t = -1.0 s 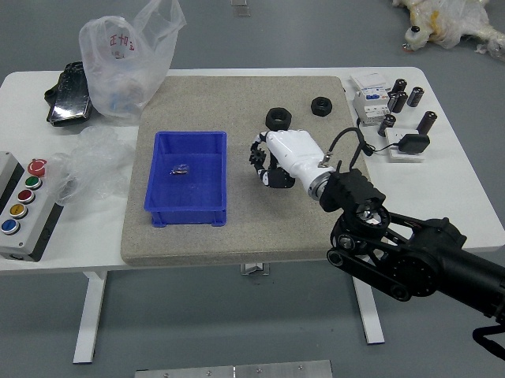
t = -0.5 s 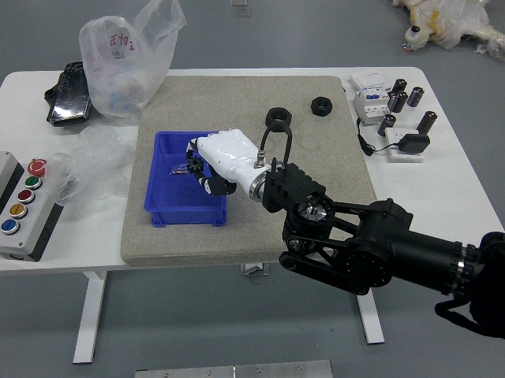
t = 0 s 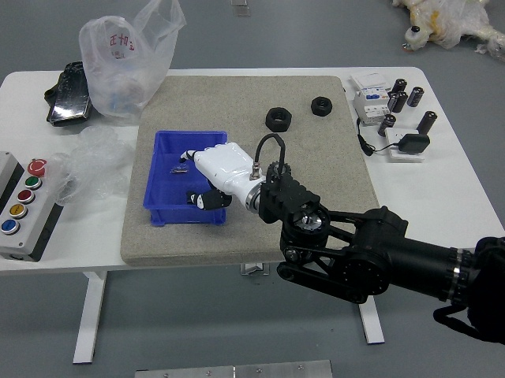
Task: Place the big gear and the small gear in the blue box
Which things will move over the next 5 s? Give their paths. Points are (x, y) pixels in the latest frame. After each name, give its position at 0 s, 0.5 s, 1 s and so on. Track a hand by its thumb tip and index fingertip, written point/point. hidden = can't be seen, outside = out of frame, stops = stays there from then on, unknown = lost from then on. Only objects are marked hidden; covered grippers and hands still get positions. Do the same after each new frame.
big black gear: (279, 173) (279, 173) (279, 173) (279, 173) (270, 165) (249, 147) (191, 169) (188, 213) (179, 211) stops
blue plastic box: (186, 177) (187, 178) (187, 178) (187, 178) (187, 178) (187, 178) (187, 178) (189, 189) stops
white five-fingered robot hand: (188, 197)/(181, 160) (210, 161)/(219, 109) (249, 174)/(260, 132) (269, 183)/(275, 151) (269, 179)/(271, 151) (249, 161)/(248, 134) (196, 185)/(186, 154) (189, 193)/(184, 140) (229, 131)/(244, 78) (327, 103)/(340, 72) (398, 92)/(400, 78)

